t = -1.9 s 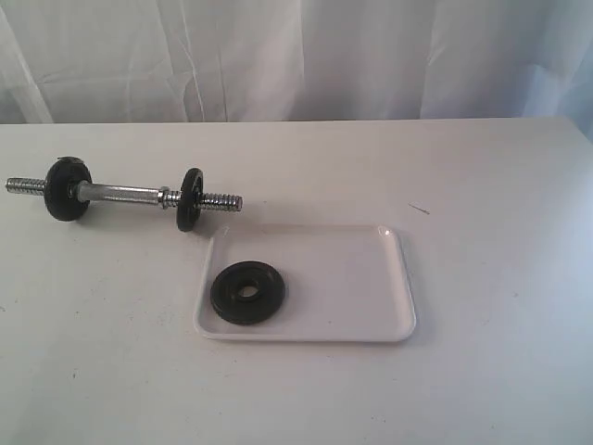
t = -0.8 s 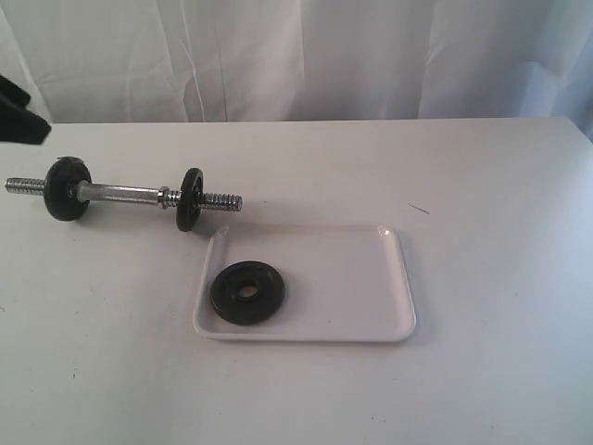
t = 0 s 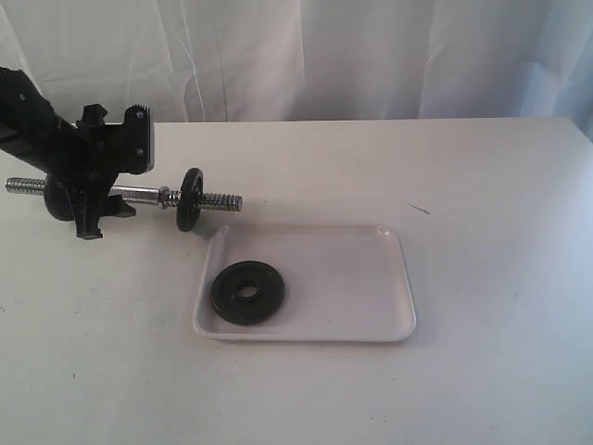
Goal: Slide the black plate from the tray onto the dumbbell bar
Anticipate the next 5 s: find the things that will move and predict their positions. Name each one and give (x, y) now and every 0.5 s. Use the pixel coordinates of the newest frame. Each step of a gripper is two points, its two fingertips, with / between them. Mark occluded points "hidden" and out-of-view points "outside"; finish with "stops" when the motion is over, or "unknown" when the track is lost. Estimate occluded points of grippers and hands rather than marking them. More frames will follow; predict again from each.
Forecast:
chrome dumbbell bar with plates: (124, 194) (124, 194) (124, 195) (123, 196) (121, 200) (114, 213) (107, 226) (81, 277) (65, 304) (64, 296) (63, 288)
robot's left gripper: (134, 170)/(138, 216) (141, 180)/(142, 226) (147, 186)/(147, 230) (170, 191)/(170, 213) (168, 191)/(175, 212) (164, 188)/(177, 205) (149, 199)/(164, 215) (114, 254)/(132, 271) (105, 267)/(124, 283) (103, 256)/(123, 272) (101, 248)/(121, 263)
robot's right gripper: outside outside outside outside outside outside outside outside outside (422, 113)/(432, 109) (280, 250)/(342, 227)

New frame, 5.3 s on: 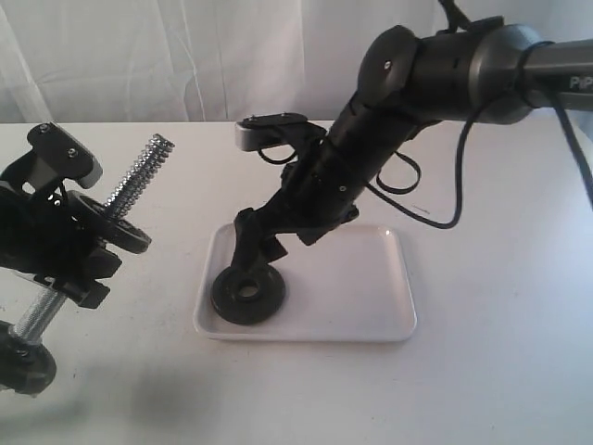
black weight plate: (247, 292) (247, 292) (247, 292) (247, 293) (247, 293) (248, 293) (252, 295) (258, 296) (291, 265) (280, 195) (265, 166)
robot's left gripper: (100, 246)/(121, 261) (100, 244)/(121, 260) (100, 244)/(121, 260) (100, 244)/(121, 259) (100, 243)/(121, 258) (100, 243)/(121, 258) (100, 243)/(121, 258) (100, 243)/(121, 258) (100, 243)/(121, 258) (100, 244)/(121, 260) (112, 255)/(131, 273)
robot's right gripper: (238, 273)/(300, 242) (213, 305)/(264, 252) (209, 316)/(256, 260) (208, 321)/(252, 264) (217, 326)/(260, 267) (221, 328)/(263, 269) (224, 327)/(270, 270) (232, 327)/(277, 276) (258, 281)/(315, 252) (239, 189)/(292, 203) (220, 123)/(269, 157)

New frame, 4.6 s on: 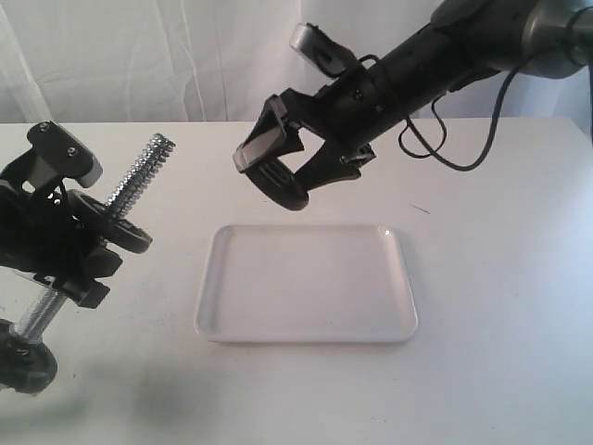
black weight plate: (275, 180) (263, 163) (247, 152) (222, 162) (207, 163) (207, 169) (208, 170) (209, 173) (212, 180) (211, 179) (203, 185)
chrome dumbbell bar with plates: (64, 286) (75, 295) (83, 301) (83, 301) (83, 301) (81, 303) (81, 303) (83, 304) (91, 303) (97, 296) (97, 294)
robot's left gripper: (101, 245)/(121, 261) (122, 259)/(139, 279) (125, 261)/(142, 281) (125, 261)/(142, 281) (125, 261)/(142, 281) (125, 262)/(142, 282) (125, 262)/(142, 282) (125, 263)/(142, 283) (142, 263)/(158, 285) (144, 251)/(161, 273) (143, 250)/(161, 272)
robot's right gripper: (236, 166)/(288, 186) (219, 122)/(268, 157) (206, 127)/(257, 161) (183, 135)/(238, 169) (161, 134)/(218, 171) (163, 144)/(219, 178) (164, 145)/(218, 177) (166, 147)/(221, 176) (172, 164)/(225, 188) (168, 156)/(220, 181) (157, 169)/(210, 187)

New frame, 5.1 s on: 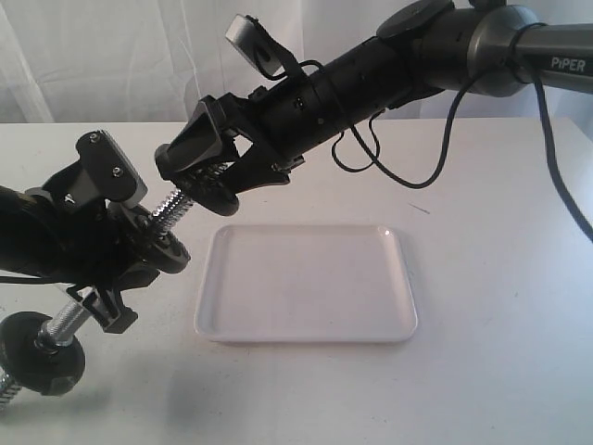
black weight plate: (201, 186) (187, 209) (173, 231) (163, 233) (157, 216) (162, 186) (155, 193) (148, 199) (154, 210) (155, 210) (160, 210)
chrome dumbbell bar with plates: (97, 294) (97, 297) (97, 299) (96, 296) (98, 285) (122, 264) (124, 263) (126, 262) (129, 265) (131, 265) (137, 261)
robot's left gripper: (143, 250)/(161, 272) (143, 250)/(161, 272) (143, 250)/(161, 272) (144, 259)/(160, 282) (130, 237)/(152, 250) (156, 218)/(180, 219) (152, 225)/(176, 222) (151, 233)/(174, 227) (154, 241)/(177, 235) (156, 243)/(179, 236) (156, 238)/(187, 227)
robot's right gripper: (157, 169)/(210, 187) (157, 169)/(210, 187) (151, 160)/(208, 183) (135, 140)/(192, 164) (213, 43)/(214, 43) (319, 98)/(319, 98) (369, 138)/(369, 138) (410, 195)/(410, 195) (412, 189)/(413, 189) stops

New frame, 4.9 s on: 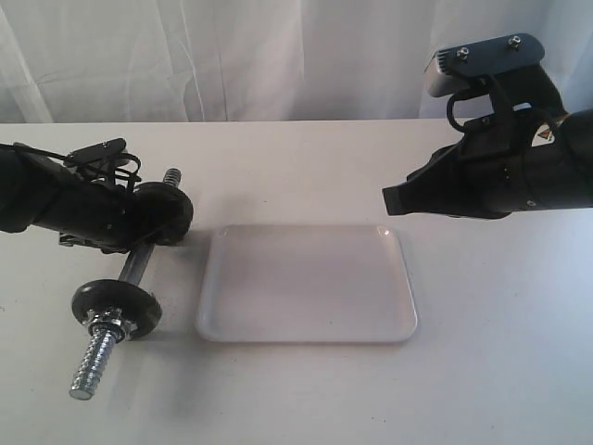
black weight plate: (159, 210) (162, 206) (158, 205) (147, 205) (132, 204) (128, 204) stops
chrome dumbbell bar with plates: (136, 262) (142, 256) (139, 254) (126, 254) (110, 253) (106, 253) stops
robot's left gripper: (155, 242)/(186, 231) (155, 237)/(187, 225) (146, 167)/(167, 159) (82, 116)/(85, 117) outside/(4, 192) outside/(4, 192) outside/(4, 192) outside/(4, 192) outside outside outside
robot's right gripper: (412, 189)/(413, 189) (412, 190)/(413, 190) (413, 189)/(413, 189) (444, 189)/(444, 189) (513, 216)/(513, 216) (565, 248)/(566, 248) outside outside stops

